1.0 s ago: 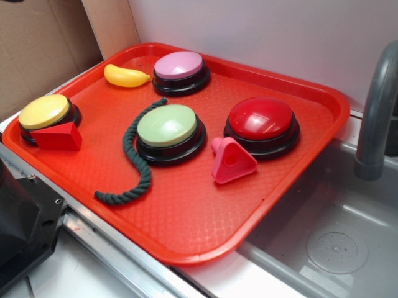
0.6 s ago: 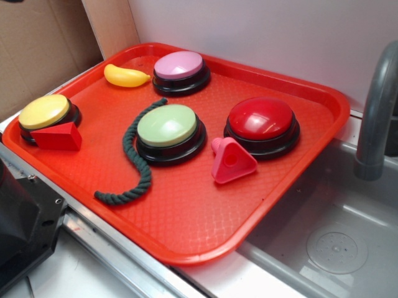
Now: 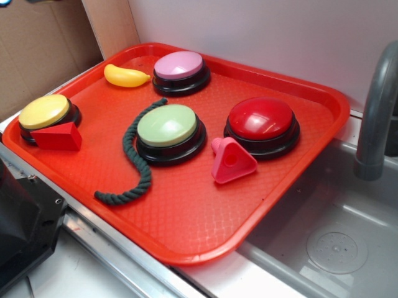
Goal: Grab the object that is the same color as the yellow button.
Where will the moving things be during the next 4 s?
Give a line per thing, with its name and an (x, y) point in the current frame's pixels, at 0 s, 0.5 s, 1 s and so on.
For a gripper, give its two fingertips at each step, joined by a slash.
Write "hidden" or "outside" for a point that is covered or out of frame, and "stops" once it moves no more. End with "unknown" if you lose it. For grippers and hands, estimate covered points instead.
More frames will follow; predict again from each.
yellow toy banana: (126, 76) (126, 76) (126, 76) (125, 77) (124, 78) (125, 76) (124, 65) (105, 39) (92, 39)
robot's right gripper: (15, 11)/(57, 5) (45, 25)/(95, 8) (63, 49)/(105, 30) (91, 77)/(125, 57) (102, 92)/(134, 74) (107, 93)/(137, 76) (109, 76)/(131, 64) (97, 47)/(125, 37) (92, 45)/(120, 42)

